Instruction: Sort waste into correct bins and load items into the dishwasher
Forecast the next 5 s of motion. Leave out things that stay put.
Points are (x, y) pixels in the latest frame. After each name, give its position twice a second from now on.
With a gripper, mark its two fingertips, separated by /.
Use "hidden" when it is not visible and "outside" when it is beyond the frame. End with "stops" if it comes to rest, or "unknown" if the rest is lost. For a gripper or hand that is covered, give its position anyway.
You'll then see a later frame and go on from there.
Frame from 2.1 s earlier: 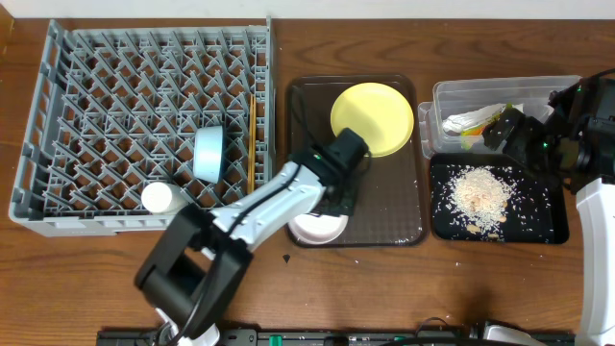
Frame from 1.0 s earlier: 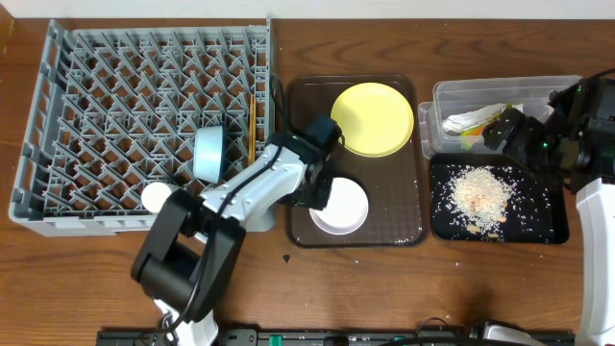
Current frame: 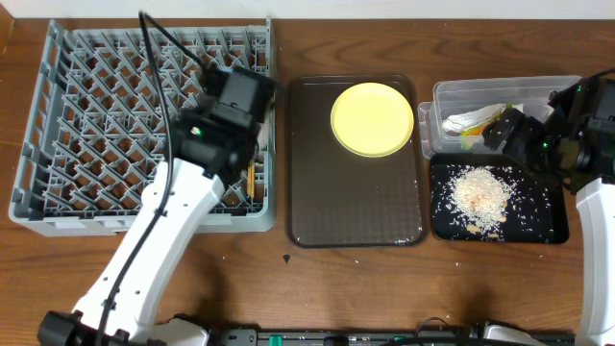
white bowl: hidden hidden hidden (131, 119) (149, 125) hidden (157, 131) stops
yellow plate: (372, 119) (372, 119) (372, 119) (372, 119) (372, 119) (372, 119) (372, 119) (372, 119) (369, 125) (360, 140) (352, 150)
light blue bowl: hidden hidden hidden (209, 154) (209, 154) (222, 156) stops
robot's left gripper: (188, 121)/(190, 121) (88, 108)/(90, 108) (99, 114)/(100, 115) (117, 109)/(119, 110) (134, 107)/(152, 115) (163, 94)/(193, 98) (276, 105)/(311, 107) (331, 138)/(356, 135) (336, 150)/(343, 148) (321, 168)/(332, 165) (299, 156)/(320, 155)
robot's right gripper: (485, 131)/(526, 159) (485, 131)/(526, 159) (485, 131)/(526, 159) (485, 131)/(526, 159) (485, 131)/(526, 159) (485, 131)/(526, 159) (485, 131)/(526, 159) (485, 131)/(526, 159) (485, 131)/(526, 159) (485, 131)/(527, 159) (423, 143)/(446, 153)

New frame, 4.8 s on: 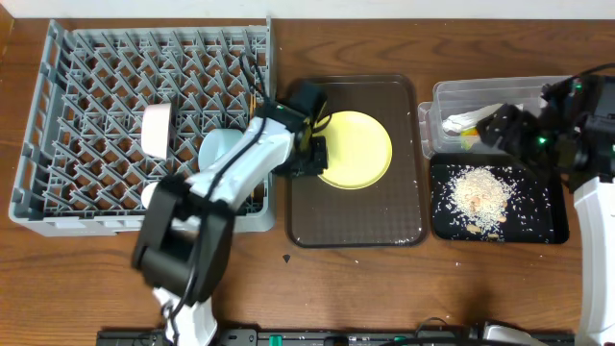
yellow plate: (352, 150) (352, 150) (352, 150) (361, 150) (385, 133) (357, 142) (268, 121) hidden hidden hidden (108, 136)
robot's left gripper: (304, 169)/(317, 167) (291, 150)/(319, 148) (284, 150)/(314, 148) (282, 150)/(316, 148) (280, 136)/(327, 135) (322, 139)/(332, 139) (224, 120)/(229, 120) (77, 109)/(84, 109) (97, 120)/(103, 121) (81, 109)/(124, 115) (140, 106)/(190, 113)
robot's right gripper: (472, 126)/(503, 146) (381, 173)/(399, 180) (378, 173)/(392, 181) (389, 178)/(389, 178) (424, 140)/(424, 140) (396, 136)/(396, 136) (386, 145)/(401, 144) (386, 156)/(413, 159) (390, 154)/(419, 158) (391, 155)/(419, 159) (389, 160)/(420, 163)

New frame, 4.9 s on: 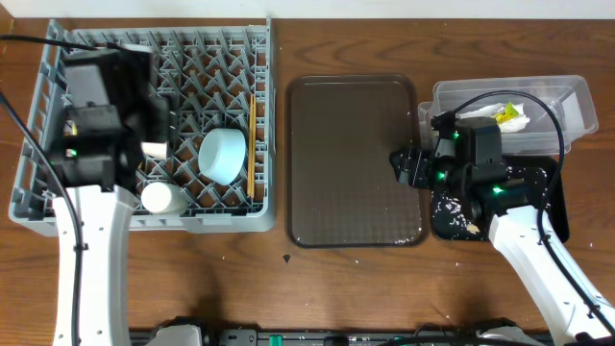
robot's left gripper: (118, 102)/(167, 106) (148, 125)/(209, 131) (136, 136)/(201, 140) (136, 137)/(202, 140) (136, 137)/(202, 141) (136, 137)/(202, 141) (136, 137)/(202, 141) (136, 137)/(202, 141) (115, 148)/(179, 142) (137, 193)/(192, 187) (160, 198)/(208, 193)
robot's right gripper: (391, 156)/(420, 160) (375, 143)/(413, 136) (372, 134)/(416, 126) (409, 149)/(463, 120) (425, 183)/(482, 163) (427, 203)/(481, 189) stops

